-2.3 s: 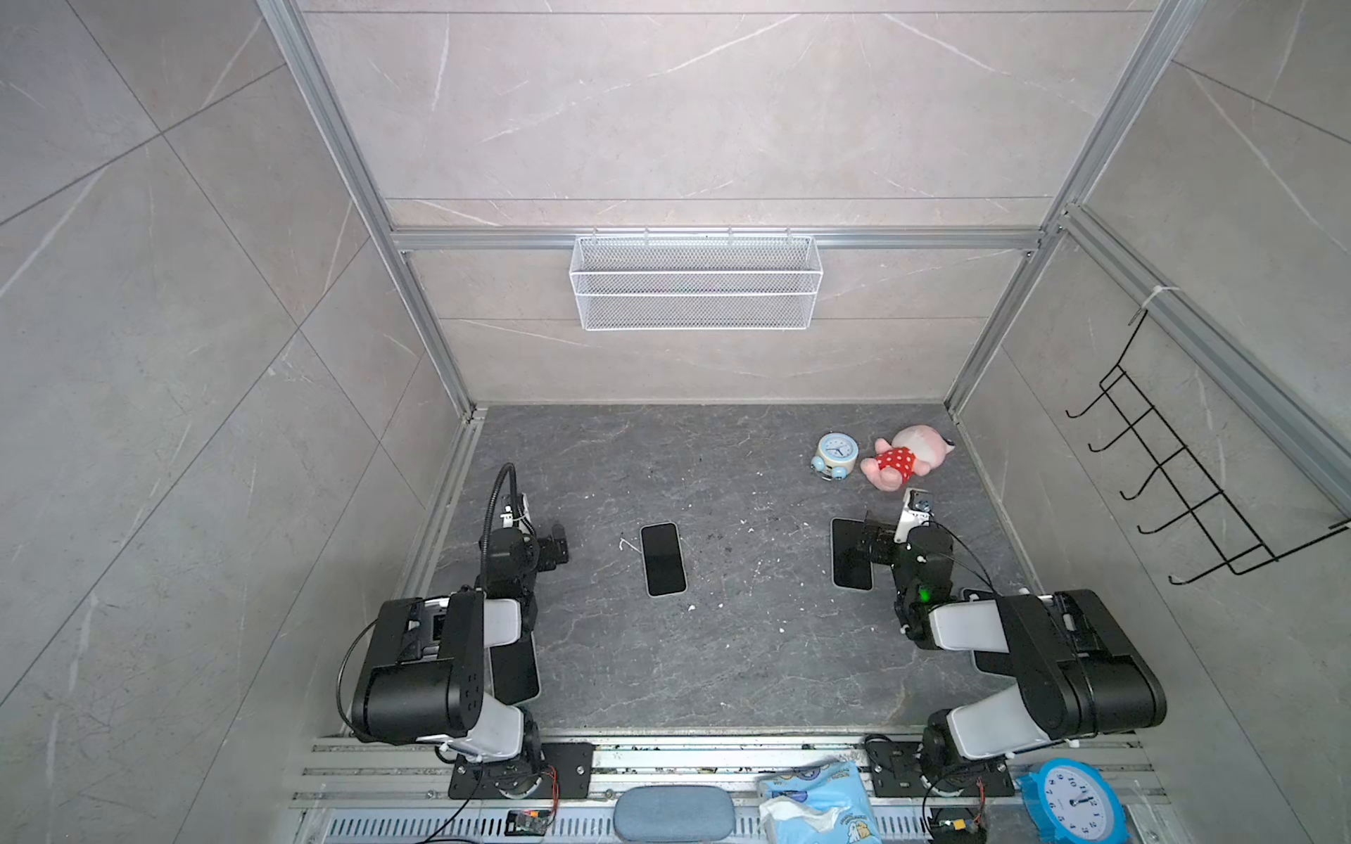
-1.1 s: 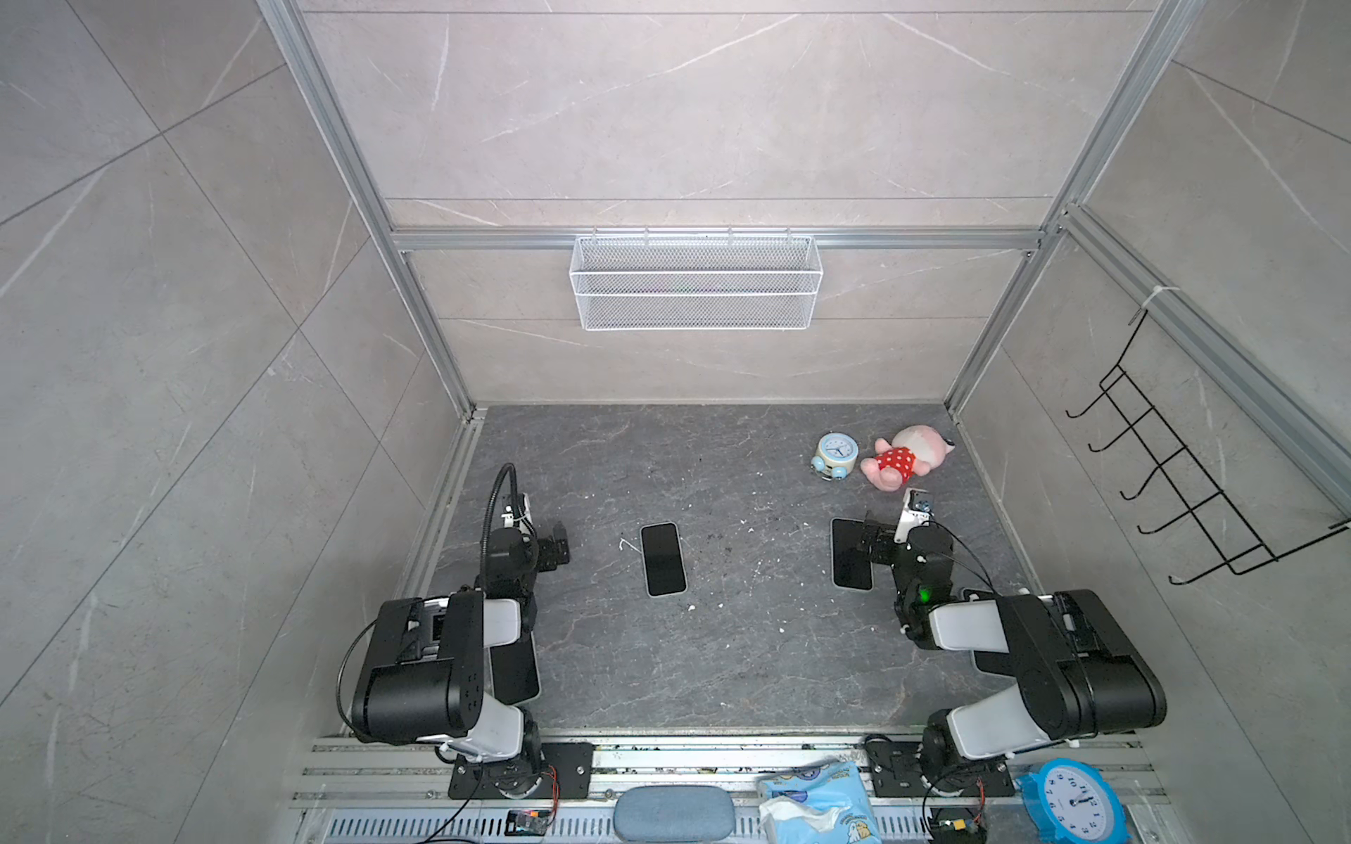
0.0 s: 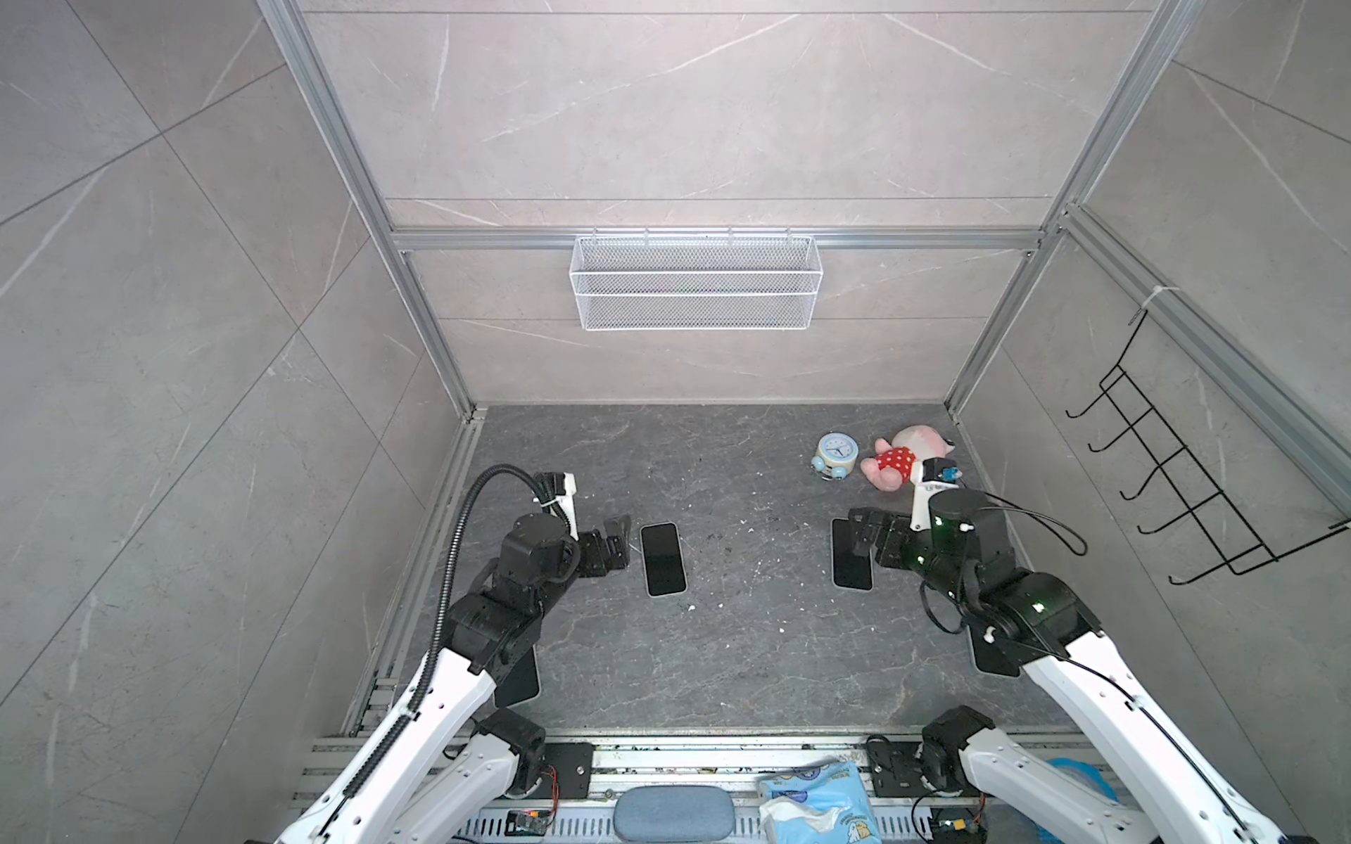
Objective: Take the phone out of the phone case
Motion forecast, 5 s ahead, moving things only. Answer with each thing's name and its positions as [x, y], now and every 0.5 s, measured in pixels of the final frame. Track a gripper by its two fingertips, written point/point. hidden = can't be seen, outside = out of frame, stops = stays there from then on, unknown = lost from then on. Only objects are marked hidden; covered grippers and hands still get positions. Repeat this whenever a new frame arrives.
black smartphone: [851, 553] [851, 553] [851, 553] [851, 553] [851, 553] [851, 553] [851, 553] [843, 555] [812, 561] [771, 572] [760, 581]
light blue phone case: [851, 555] [851, 555] [851, 555] [851, 555] [851, 555] [851, 555] [851, 555] [843, 557] [812, 563] [771, 573] [760, 581]
left gripper: [625, 561]/[627, 519] [661, 584]/[663, 543] [698, 607]/[698, 566] [721, 620]/[721, 580] [724, 622]/[724, 582] [726, 621]/[726, 581] [728, 620]/[728, 580] [744, 614]/[743, 574] [758, 605]/[754, 567] [751, 593]/[741, 560] [745, 584]/[733, 556]
right gripper: [853, 551]/[851, 511] [844, 564]/[843, 524] [835, 577]/[836, 538] [827, 584]/[829, 548] [824, 578]/[826, 544] [827, 569]/[830, 537] [827, 568]/[832, 538] [825, 571]/[829, 549] [799, 582]/[803, 568] [763, 598]/[768, 586] [753, 609]/[757, 597]

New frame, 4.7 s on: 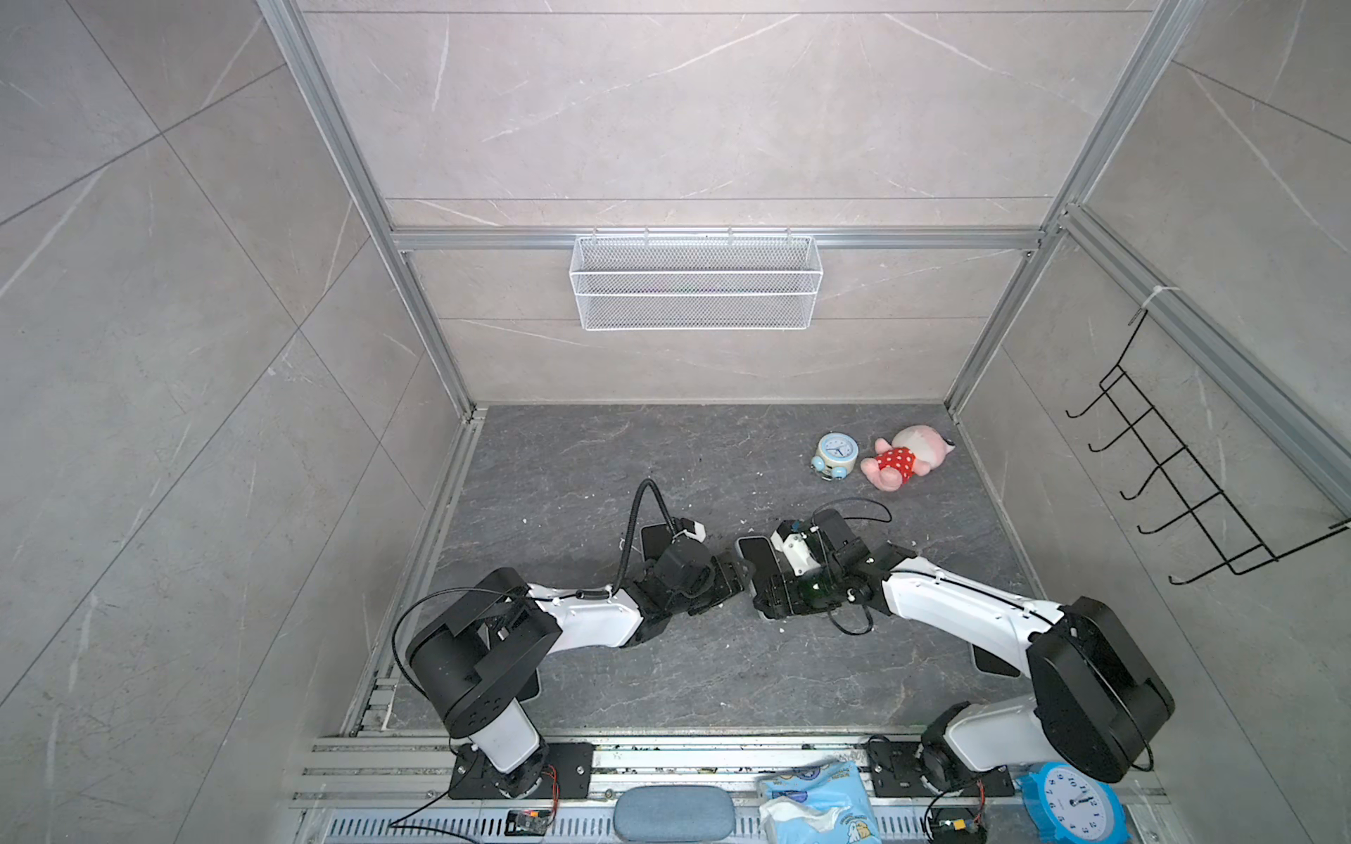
black smartphone: [762, 576] [758, 584] [755, 587] [738, 582] [724, 569] [723, 553] [722, 538] [720, 540] stops
light blue phone case: [762, 576] [758, 584] [755, 587] [738, 582] [724, 569] [723, 553] [722, 538] [720, 540] stops
left gripper: [745, 589]/[733, 557] [745, 580]/[733, 555] [742, 573]/[733, 557] [725, 561]/[719, 563] [708, 546]/[704, 560] [702, 536]/[699, 550] [697, 525]/[695, 540] [695, 529]/[693, 542] stops

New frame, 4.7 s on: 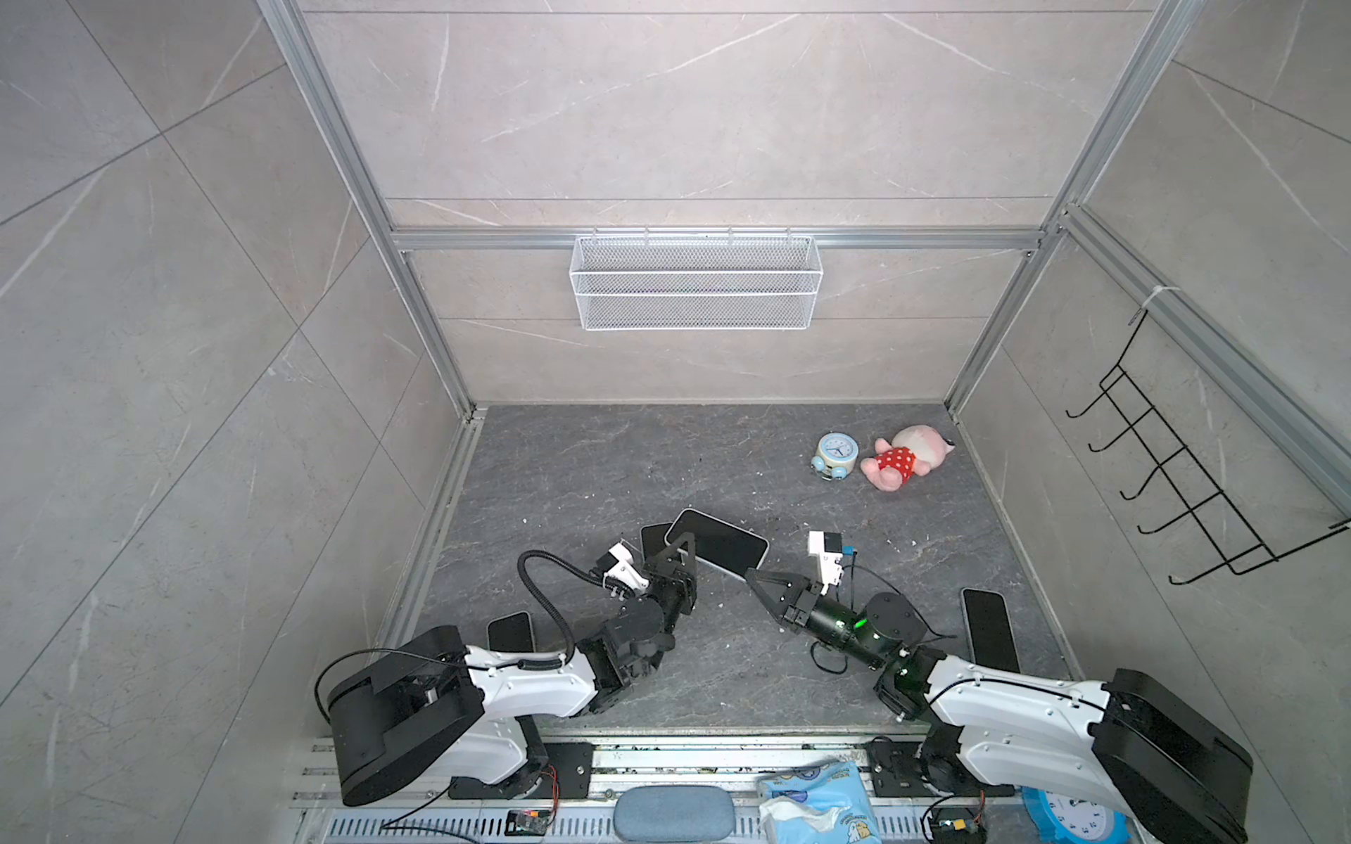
black smartphone: [718, 544] [711, 546] [708, 547] [709, 551] [712, 553] [716, 550] [718, 550] [716, 542] [713, 529] [711, 509] [735, 502]
light blue phone case: [718, 544] [711, 546] [708, 547] [709, 551] [712, 553] [716, 550] [718, 550] [716, 542] [713, 529] [711, 509] [735, 502]
left gripper: [690, 534]/[688, 546] [684, 534]/[682, 546] [681, 534]/[678, 546] [683, 535]/[681, 548] [687, 535]/[685, 547] [691, 531]/[689, 544] [692, 531]/[690, 544] [690, 524]/[688, 537] [686, 513]/[684, 526] [682, 496]/[682, 509] [703, 485]/[703, 500]
right gripper: [745, 578]/[747, 570] [737, 586]/[739, 578] [732, 592]/[734, 585] [749, 590]/[764, 574] [777, 565]/[784, 551] [770, 561]/[770, 552] [760, 563]/[761, 555] [760, 553]/[761, 544] [762, 537]/[763, 529] [764, 513]/[766, 504] [783, 521]/[792, 509]

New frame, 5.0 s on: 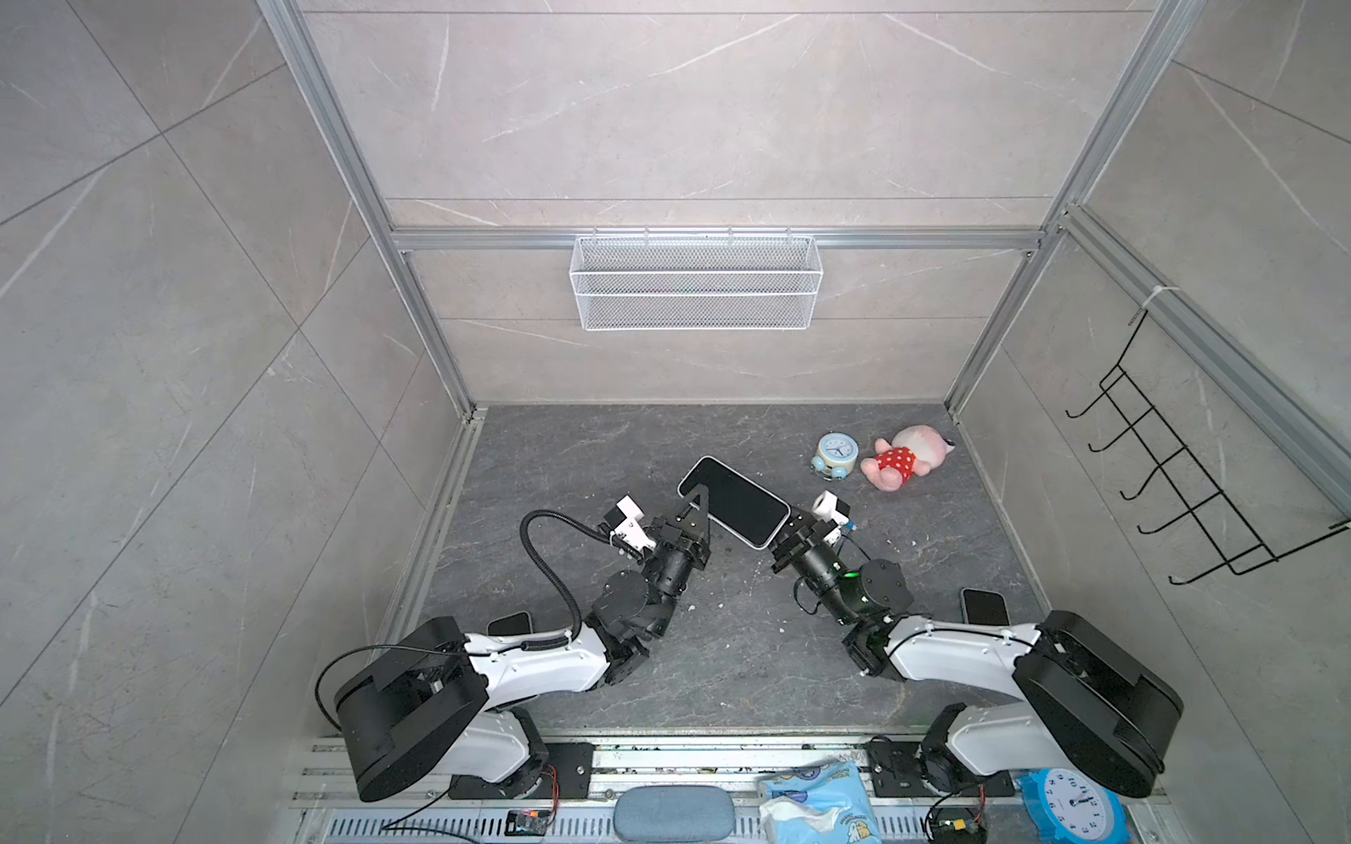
black smartphone: [735, 502] [725, 505] [720, 506] [718, 508] [718, 506] [723, 469] [727, 452] [730, 449] [733, 451] [735, 458] [736, 476]
light blue phone case: [735, 502] [725, 505] [720, 506] [718, 508] [718, 506] [723, 469] [727, 452] [730, 449] [733, 453] [735, 463] [735, 480]
left gripper: [703, 485]/[703, 500] [693, 488]/[693, 503] [688, 492]/[688, 504] [688, 493]/[688, 506] [688, 492]/[688, 506] [690, 456]/[690, 471] [694, 441]/[694, 456] [696, 439]/[696, 454] [700, 439]/[699, 454] [703, 445]/[701, 460] [705, 461]/[703, 476]
right gripper: [783, 521]/[792, 509] [778, 524]/[789, 503] [773, 527]/[785, 502] [771, 522]/[775, 509] [768, 519]/[773, 509] [779, 477]/[783, 466] [784, 457]/[790, 446] [787, 457]/[793, 446] [780, 475]/[789, 462] [776, 495]/[786, 478] [778, 515]/[789, 493]

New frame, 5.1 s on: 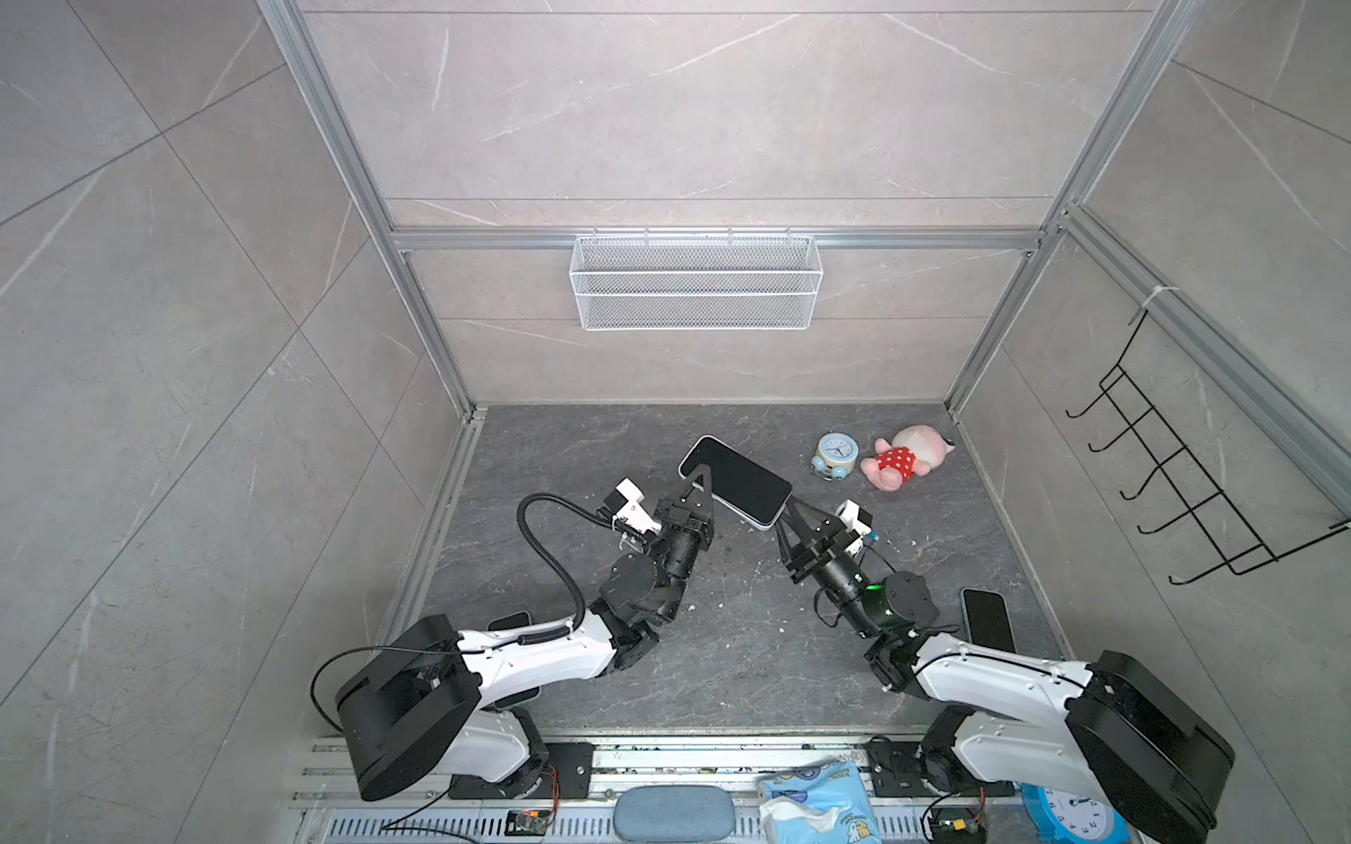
black smartphone: [737, 479] [716, 490] [722, 504] [740, 511] [753, 516] [757, 517] [761, 524] [769, 536] [778, 551] [779, 558] hidden
light blue phone case: [735, 483] [715, 492] [722, 506] [740, 513] [753, 518] [757, 519] [761, 526] [769, 538] [778, 553] [779, 560] hidden
left gripper: [705, 464]/[703, 479] [688, 473]/[686, 488] [698, 486]/[695, 499] [717, 493]/[713, 506] [730, 497]/[726, 510] [734, 500]/[730, 512] [739, 506]/[734, 519] [742, 514]/[739, 530] [739, 521]/[742, 545] [760, 527]/[755, 558] [813, 566]/[799, 593]
right gripper: [779, 519]/[790, 496] [806, 555]/[812, 534] [802, 575]/[803, 554] [784, 575]/[785, 555] [778, 576]/[781, 557] [777, 574]/[781, 555] [783, 573]/[790, 557] [791, 576]/[799, 564] [797, 586]/[805, 575] stops

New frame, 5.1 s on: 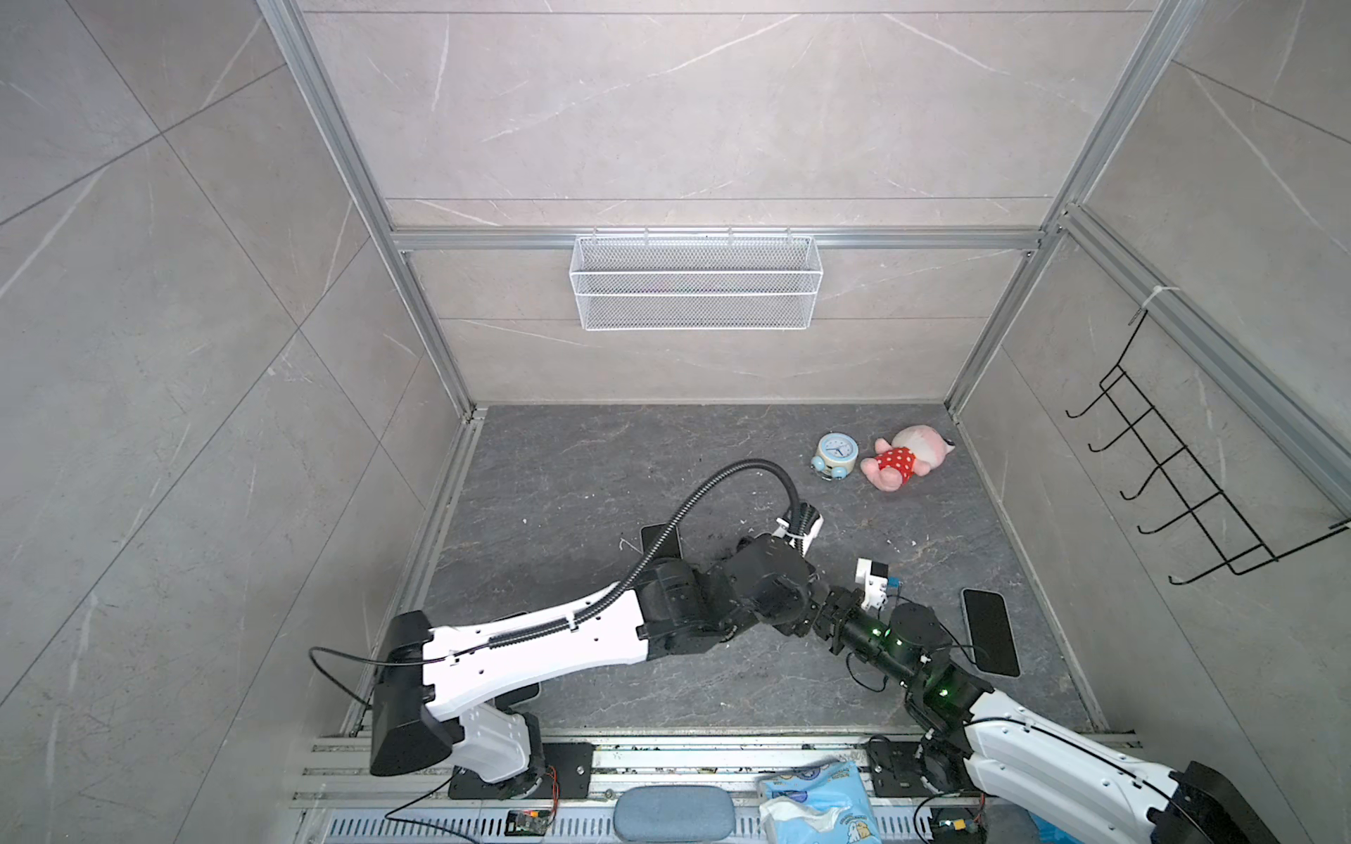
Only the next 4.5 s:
black smartphone: hidden hidden [781, 568] [782, 573] [783, 577] [778, 580] [771, 582] [764, 584] [762, 584] [785, 595]
light blue phone case: hidden hidden hidden hidden hidden hidden hidden [783, 561] [802, 572] [830, 582]
left gripper: [825, 578]/[811, 603] [830, 608]/[806, 597] [821, 608]/[798, 597] [815, 606]/[798, 600] [810, 604]/[798, 605] [799, 603]/[791, 608] [788, 603]/[782, 611] [777, 603]/[773, 614] [743, 591]/[741, 603] [764, 606]/[760, 616]
right gripper: [798, 593]/[806, 582] [798, 593]/[806, 582] [798, 593]/[806, 582] [799, 594]/[807, 584] [800, 597]/[808, 586] [801, 598]/[810, 588] [803, 598]/[811, 589] [804, 599]/[813, 591] [819, 612]/[827, 603] [834, 616]/[842, 608]

